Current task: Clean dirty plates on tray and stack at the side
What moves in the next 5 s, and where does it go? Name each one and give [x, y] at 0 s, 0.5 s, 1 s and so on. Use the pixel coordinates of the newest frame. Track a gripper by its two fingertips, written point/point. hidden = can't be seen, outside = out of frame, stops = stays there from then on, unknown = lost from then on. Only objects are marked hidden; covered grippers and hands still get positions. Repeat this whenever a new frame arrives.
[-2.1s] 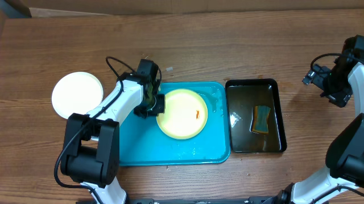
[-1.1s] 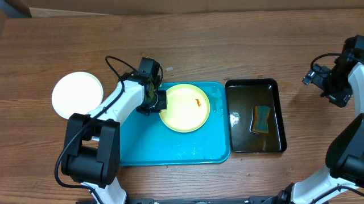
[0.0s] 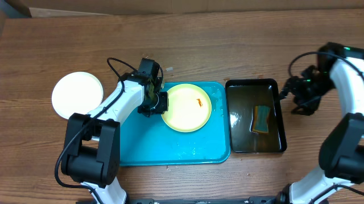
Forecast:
green and yellow sponge: [261, 119] [261, 120] [260, 120] [260, 123] [260, 126] [259, 126] [259, 125] [258, 124] [258, 124] [259, 122] [261, 114]
robot's right gripper: [274, 101]/[289, 112] [255, 112]/[273, 118] [254, 123]/[268, 128] [252, 125]/[266, 129] [251, 123]/[270, 129] [256, 114]/[265, 117] [253, 116]/[269, 120] [253, 119]/[266, 123] [255, 120]/[261, 122] [259, 124]/[260, 124] [262, 106]/[262, 106]

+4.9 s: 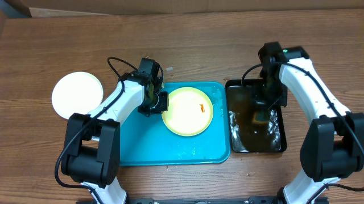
green and yellow sponge: [261, 114] [261, 113] [262, 113] [264, 113] [263, 107] [215, 101] [204, 105] [204, 109] [203, 112] [220, 112] [241, 112]
robot's right gripper: [262, 108]/[262, 108] [262, 106]/[262, 106] [263, 106]/[263, 106] [266, 107]/[266, 107] [266, 99]/[266, 99] [213, 91]/[213, 91] [205, 97]/[205, 97] [206, 102]/[206, 102] [202, 108]/[202, 108] [183, 108]/[183, 108] [227, 94]/[227, 94]

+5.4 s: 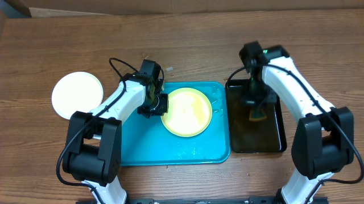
yellow plate: [186, 112] [186, 112] [186, 112] [186, 112] [186, 112] [185, 106] [185, 89] [209, 88] [243, 89] [272, 82] [258, 92]
green and yellow sponge: [258, 112] [256, 117] [255, 121] [254, 123] [255, 121] [255, 120] [255, 120] [255, 120] [255, 120] hidden hidden
robot's left gripper: [160, 113]/[163, 112] [157, 113]/[166, 112] [157, 113]/[166, 112] [158, 113]/[165, 112] [159, 113]/[164, 112] [162, 115]/[162, 115] [157, 88]/[157, 88] [183, 82]/[183, 82] [217, 78]/[217, 78] [265, 73]/[265, 74] [248, 76]/[248, 76]
robot's right gripper: [258, 106]/[258, 106] [253, 115]/[269, 117] [250, 121]/[260, 124] [245, 106]/[265, 111] [277, 76]/[301, 90] [281, 76]/[306, 91] [281, 76]/[306, 91] [293, 68]/[315, 86] [340, 78]/[355, 103] stops

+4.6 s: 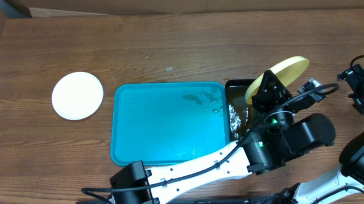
yellow plate: [278, 80] [254, 95] [214, 68] [81, 75] [71, 95] [78, 95] stops
robot's left gripper: [267, 71]/[267, 71] [242, 81]/[242, 81] [184, 63]/[184, 63] [62, 95]/[62, 94] [58, 114]/[58, 114] [60, 117]/[68, 101] [100, 93]/[114, 82] [122, 89]/[140, 84] [107, 68]/[134, 62] stops

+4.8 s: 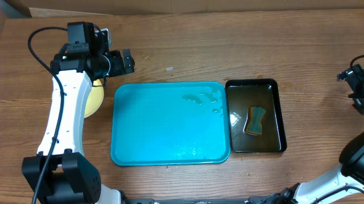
robot's right gripper: [341, 78]/[356, 104] [340, 78]/[355, 103] [309, 55]/[330, 77] [244, 57]/[273, 65] [301, 109]/[333, 105] [318, 131]/[350, 119] [298, 118]/[325, 106] [280, 109]/[304, 106] [267, 114]/[294, 114] [263, 116]/[292, 113] [262, 116]/[292, 113]

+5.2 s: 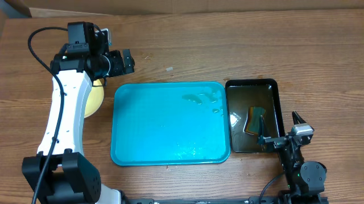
robot's left gripper: [107, 69]/[133, 62] [107, 69]/[133, 62] [107, 69]/[133, 62] [92, 57]/[124, 52] [75, 79]/[114, 77] [102, 125]/[132, 123] [83, 110]/[119, 113] [96, 116]/[126, 114] [97, 122]/[125, 118] stops

